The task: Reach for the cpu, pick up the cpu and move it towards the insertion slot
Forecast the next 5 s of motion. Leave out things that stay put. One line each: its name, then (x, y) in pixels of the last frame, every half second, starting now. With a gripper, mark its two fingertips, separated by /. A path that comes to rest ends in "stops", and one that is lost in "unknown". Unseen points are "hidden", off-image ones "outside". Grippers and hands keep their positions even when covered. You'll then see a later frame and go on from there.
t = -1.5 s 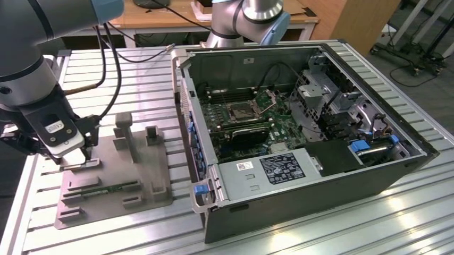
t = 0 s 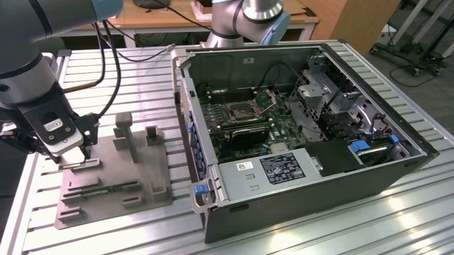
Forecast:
square silver CPU: (72, 157) (71, 155) (67, 151) (67, 150) (66, 150) (66, 149) (65, 148) stops
gripper: (86, 154)/(60, 158) (86, 153)/(60, 157) (83, 148)/(56, 152) (83, 148)/(56, 151) (82, 147)/(55, 151) (82, 146)/(55, 150) (82, 145)/(54, 149) stops

